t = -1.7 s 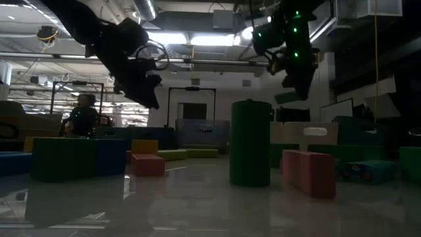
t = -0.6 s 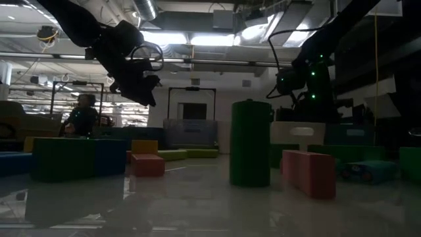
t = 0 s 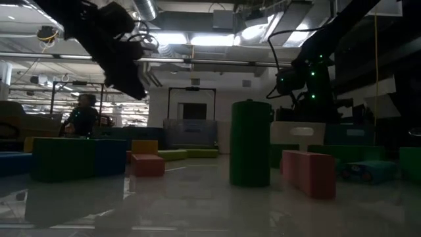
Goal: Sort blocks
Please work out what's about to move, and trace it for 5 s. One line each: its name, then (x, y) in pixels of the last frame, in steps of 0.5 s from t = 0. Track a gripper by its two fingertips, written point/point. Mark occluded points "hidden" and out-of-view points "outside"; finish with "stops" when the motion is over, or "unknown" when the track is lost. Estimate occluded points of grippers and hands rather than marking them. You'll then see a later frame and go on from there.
robot's left gripper: (141, 99)/(144, 97) (106, 107)/(107, 101) (91, 103)/(94, 93) (79, 130)/(83, 123) (78, 147)/(83, 142) (84, 161)/(87, 159) (142, 139)/(145, 136) (212, 81)/(215, 76) (224, 50)/(227, 43) (229, 40)/(231, 33) (229, 39)/(231, 32)
robot's right gripper: (330, 145)/(333, 143) (329, 144)/(336, 140) (322, 130)/(329, 126) (301, 116)/(308, 112) (275, 106)/(280, 104) (263, 100)/(267, 98) (255, 101)/(258, 100) (261, 86)/(265, 87) (241, 54)/(242, 61) (221, 42)/(221, 51) (222, 37)/(220, 47)

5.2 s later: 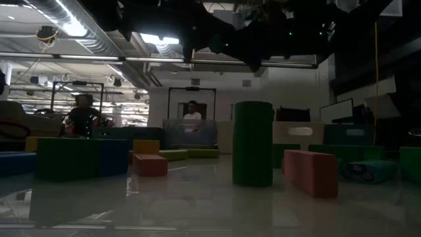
robot's left gripper: (229, 37)/(232, 30) (231, 31)/(233, 23) (238, 31)/(240, 24) (237, 37)/(240, 29) (236, 42)/(240, 31) (230, 69)/(233, 61) (232, 86)/(234, 78) (249, 100)/(247, 92) (271, 142)/(266, 137) (276, 161)/(273, 163) (265, 152)/(265, 153)
robot's right gripper: (221, 35)/(220, 44) (221, 27)/(220, 37) (218, 30)/(217, 39) (219, 39)/(219, 46) (250, 66)/(253, 67) (312, 98)/(317, 94) (326, 115)/(333, 112) (321, 116)/(330, 113) (317, 116)/(326, 114) (315, 117)/(324, 115) (297, 111)/(303, 114)

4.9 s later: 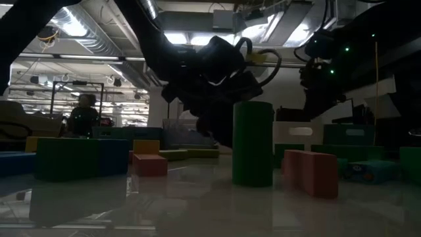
flat blue-grey block: hidden (242, 95) (151, 101) hidden hidden hidden hidden hidden hidden hidden hidden
green block: (330, 155) (330, 155) (330, 155) (330, 155) (330, 155) (330, 155) (322, 141) (310, 116) (312, 105) (334, 119) hidden
large green block: (414, 165) (414, 165) (414, 165) (414, 165) (414, 165) (407, 166) (397, 168) stops
robot's left gripper: (269, 159)/(268, 160) (233, 96)/(233, 95) (143, 97)/(144, 98) (117, 121)/(119, 124) (114, 125)/(118, 129) (118, 126)/(122, 129) (136, 117)/(138, 119) (152, 108)/(154, 109) (158, 108)/(159, 108) (164, 104)/(164, 104) (157, 107)/(157, 104)
robot's right gripper: (304, 115)/(311, 117) (280, 92)/(278, 97) (290, 94)/(284, 97) (309, 101)/(297, 103) (330, 123)/(311, 124) (337, 169)/(317, 166) (310, 147)/(302, 145) (302, 113)/(296, 110) (317, 106)/(315, 103) (344, 119)/(343, 116) (337, 120)/(338, 116)

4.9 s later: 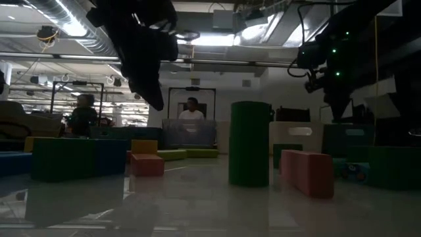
yellow block: (145, 150) (145, 150) (147, 150) (152, 150) (194, 118) (231, 87) hidden hidden hidden hidden hidden
green block: (289, 156) (289, 156) (289, 156) (289, 156) (289, 156) (289, 156) (289, 156) (289, 156) (287, 156) (277, 156) (274, 156)
robot's left gripper: (160, 109)/(160, 107) (152, 113)/(150, 104) (147, 152)/(141, 147) (152, 156)/(149, 155) (195, 112)/(194, 109) (234, 79)/(237, 79) (229, 105)/(234, 106) (230, 104)/(237, 104) (232, 107)/(239, 107) stops
robot's right gripper: (339, 120)/(340, 116) (334, 121)/(335, 118) (331, 121)/(332, 119) (327, 121)/(328, 119) (305, 105)/(304, 104) (301, 92)/(300, 95) (283, 76)/(284, 85) (283, 118)/(285, 124) (286, 144)/(287, 145) (277, 148)/(279, 149) (278, 151)/(280, 152)

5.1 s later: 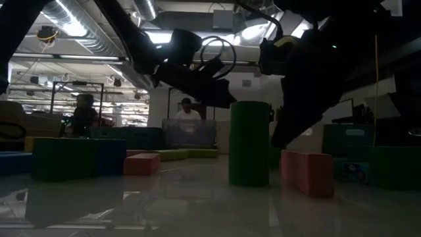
green block: (274, 156) (274, 152) (273, 155) (271, 155) (270, 155) (273, 126) (291, 104) (315, 105) (324, 111) hidden hidden
robot's left gripper: (235, 106)/(241, 107) (238, 103)/(244, 105) (237, 96)/(244, 96) (237, 96)/(244, 96) (238, 96)/(244, 96) (217, 73)/(221, 71) (176, 85)/(178, 80) (176, 95)/(177, 90) (175, 124)/(178, 119) (172, 150)/(176, 148) (168, 160)/(172, 161)
robot's right gripper: (278, 151)/(280, 152) (272, 133)/(273, 133) (274, 136)/(270, 132) (269, 145)/(265, 140) (264, 161)/(261, 157) (272, 133)/(269, 128) (295, 102)/(294, 97) (324, 107)/(325, 102) (326, 113)/(330, 108) (318, 115)/(324, 110) (310, 115)/(316, 113)

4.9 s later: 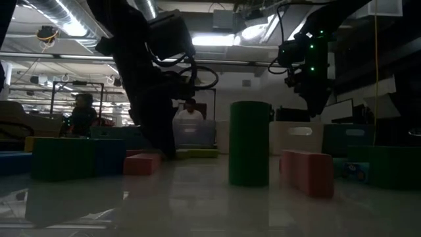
flat yellow-green block: (173, 155) (186, 123) (192, 105) hidden hidden hidden hidden hidden hidden hidden hidden
green block: (366, 157) (366, 157) (366, 157) (366, 157) (366, 157) (366, 157) (365, 156) (327, 130) hidden hidden hidden
robot's left gripper: (167, 162)/(171, 163) (186, 137)/(188, 137) (198, 100)/(200, 100) (189, 112)/(193, 113) (188, 113)/(193, 114) (189, 113)/(194, 114) (191, 112)/(196, 113) (193, 109)/(198, 109) (203, 95)/(206, 94) (210, 84)/(210, 83) (212, 72)/(206, 65)
robot's right gripper: (314, 116)/(320, 113) (285, 109)/(288, 108) (289, 100)/(282, 99) (345, 113)/(325, 114) (394, 125)/(357, 130) (395, 152)/(358, 151) (388, 168)/(360, 165) (328, 133)/(314, 129) (328, 106)/(321, 101) (341, 114)/(337, 111) (331, 120)/(331, 116)

